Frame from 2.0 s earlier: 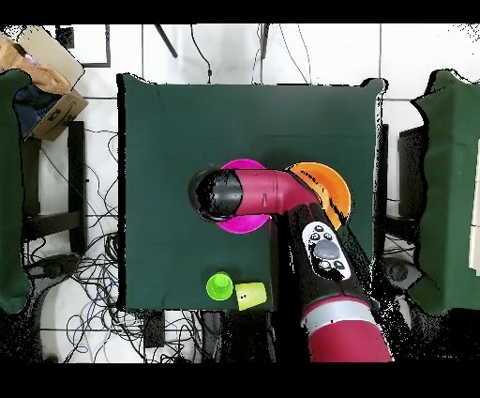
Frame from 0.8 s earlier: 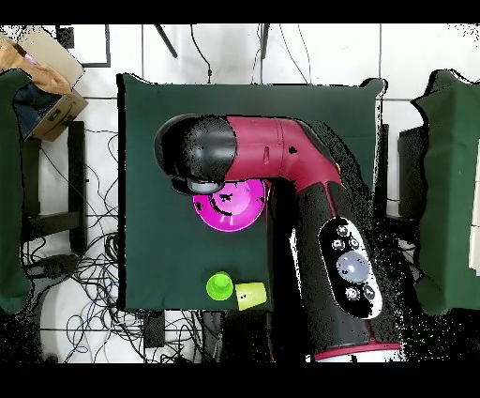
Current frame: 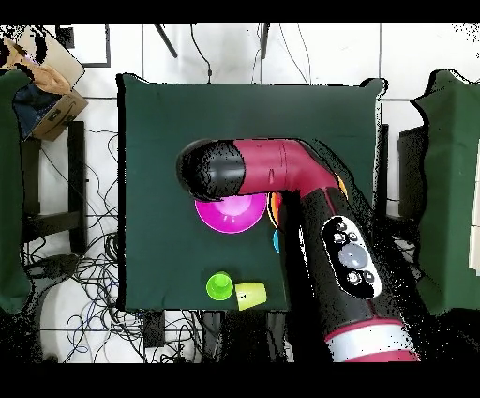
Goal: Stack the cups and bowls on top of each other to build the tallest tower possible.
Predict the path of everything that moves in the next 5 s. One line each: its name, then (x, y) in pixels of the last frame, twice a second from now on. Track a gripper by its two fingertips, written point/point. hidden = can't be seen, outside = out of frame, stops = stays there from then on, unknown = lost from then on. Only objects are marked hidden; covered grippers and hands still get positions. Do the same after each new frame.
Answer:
magenta bowl: (230, 197) (230, 197) (230, 197) (230, 197) (230, 197) (230, 197) (230, 197) (224, 199) (220, 201) stops
gripper: (202, 162)/(219, 161) (201, 175)/(217, 174) (190, 186)/(205, 183) (187, 189)/(203, 186) (200, 188)/(215, 184) (210, 192)/(224, 187) (207, 202)/(221, 198) (200, 214)/(213, 210) (194, 220)/(207, 216) (188, 213)/(202, 209) (185, 205)/(199, 201)

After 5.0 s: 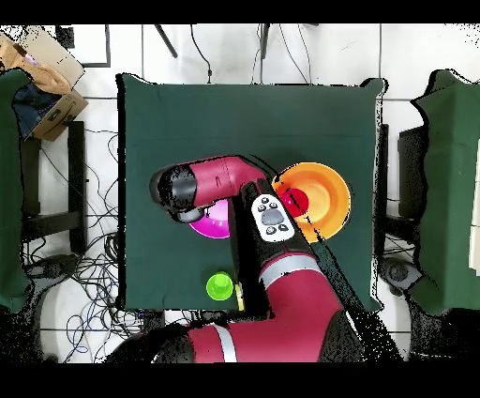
magenta bowl: (217, 202) (217, 202) (214, 203) (209, 208) stops
gripper: (185, 205)/(199, 201) (187, 205)/(201, 201) (196, 202)/(209, 198) (195, 217)/(208, 214) (195, 224)/(209, 222) (194, 215)/(208, 212) (188, 211)/(203, 208) (184, 210)/(199, 208) (177, 165)/(193, 164) (174, 153)/(191, 151) (164, 172)/(180, 168)

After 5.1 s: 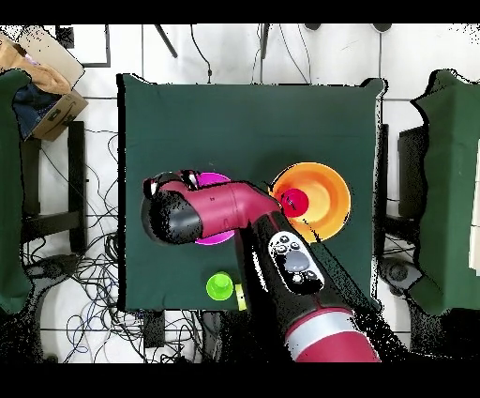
gripper: (161, 175)/(178, 171) (152, 189)/(168, 184) (177, 186)/(192, 181) (214, 176)/(229, 173) (212, 180)/(228, 176) (199, 182)/(214, 177) (195, 181)/(211, 176) (192, 184)/(207, 178) (181, 189)/(196, 183) (181, 188)/(195, 181) (183, 184)/(196, 176)

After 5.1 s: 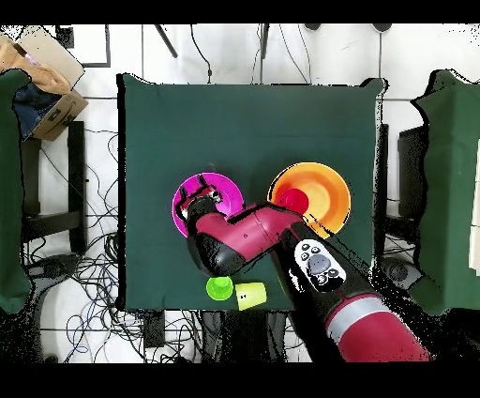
magenta bowl: (209, 209) (209, 209) (209, 209) (209, 209) (209, 209) (209, 209) (209, 209) (212, 207) (218, 203) (221, 201) (221, 201)
gripper: (185, 187)/(197, 178) (189, 200)/(202, 192) (188, 208)/(200, 200) (187, 200)/(201, 193) (175, 188)/(190, 182) (171, 186)/(186, 180) (166, 213)/(178, 205) (180, 222)/(192, 215) (189, 214)/(200, 207) (194, 215)/(204, 209) (197, 213)/(206, 208)

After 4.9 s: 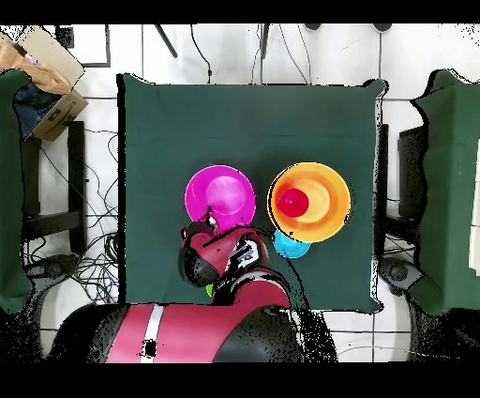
magenta bowl: (220, 201) (225, 201) (231, 196) (235, 191) (231, 182) (226, 181) (223, 177) (220, 167) (253, 169) (304, 204) (312, 212)
gripper: (196, 214)/(205, 208) (199, 211)/(207, 206) (203, 203)/(208, 200) (205, 194)/(207, 194) (200, 180)/(200, 180) (195, 178)/(195, 178) (190, 178)/(190, 178) (188, 171)/(188, 171) (214, 166)/(214, 166) (272, 195)/(272, 195) (277, 210)/(277, 210)

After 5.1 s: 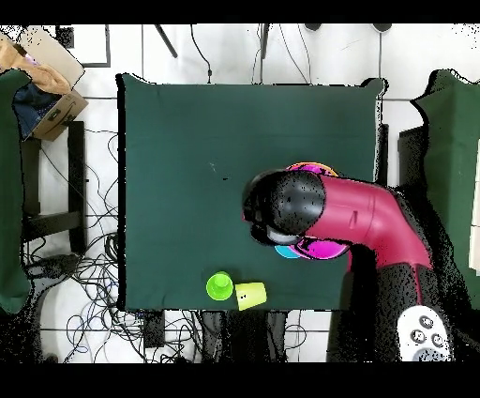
magenta bowl: (311, 212) (294, 202) (296, 206) (323, 201) (317, 194) (312, 193) (323, 196) (325, 194) (323, 197) (320, 201) (321, 201)
gripper: (275, 209)/(275, 209) (254, 200)/(254, 200) (261, 203)/(261, 203) (286, 199)/(286, 199) (281, 194)/(281, 194) (276, 198)/(276, 198) (288, 200)/(288, 200) (290, 197)/(290, 197) (288, 205)/(288, 205) (287, 212)/(287, 212) (289, 212)/(289, 212)

